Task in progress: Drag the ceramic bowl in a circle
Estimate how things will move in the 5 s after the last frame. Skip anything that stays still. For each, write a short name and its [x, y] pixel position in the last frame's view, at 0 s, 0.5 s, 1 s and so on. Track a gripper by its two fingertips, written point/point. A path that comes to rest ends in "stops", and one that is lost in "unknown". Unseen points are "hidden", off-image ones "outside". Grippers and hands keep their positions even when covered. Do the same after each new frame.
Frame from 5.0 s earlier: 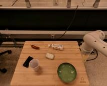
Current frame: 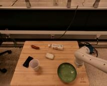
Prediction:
green ceramic bowl: [67, 73] [67, 72] [66, 71] [66, 71] [66, 71] [66, 70] [66, 68] [66, 67] [66, 66] [66, 64] [66, 63]
robot's right gripper: [77, 74]/[73, 63] [76, 74]/[72, 63] [77, 71]/[73, 60] [76, 70]/[72, 60] [72, 71]/[70, 60] [71, 71]/[69, 60] [70, 68]/[69, 63] [70, 64]/[70, 64] [68, 61]/[68, 61] [65, 59]/[65, 58] [63, 58]/[63, 55]

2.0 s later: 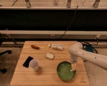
green ceramic bowl: [66, 71] [66, 70] [66, 68] [66, 67] [66, 66] [66, 64] [66, 63] [65, 63] stops
robot's right gripper: [72, 71]/[70, 60] [71, 71]/[69, 60] [70, 68]/[69, 63] [70, 64]/[70, 64] [68, 61]/[68, 61] [65, 59]/[65, 58] [63, 58]/[63, 55] [63, 59]/[62, 53] [63, 57]/[62, 54] [63, 58]/[62, 53] [63, 59]/[62, 52]

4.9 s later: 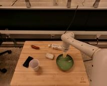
green ceramic bowl: [65, 62] [65, 62] [65, 62] [65, 62] [65, 64] [62, 67] [58, 69] [60, 72] [69, 70] [71, 64] [64, 63]
robot's right gripper: [63, 59]/[62, 52] [65, 59]/[63, 51] [65, 60]/[63, 52] [64, 60]/[62, 53] [62, 57]/[62, 56] [60, 58]/[59, 57] [54, 60]/[54, 60] [57, 63]/[56, 62] [66, 61]/[66, 60] [68, 56]/[68, 56] [61, 56]/[61, 55]

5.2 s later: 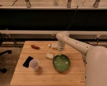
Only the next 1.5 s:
green ceramic bowl: [61, 63] [58, 67] [61, 71] [66, 71]
robot's right gripper: [59, 56]/[58, 55] [54, 60]/[53, 59] [57, 62]/[57, 62] [66, 61]/[66, 60]

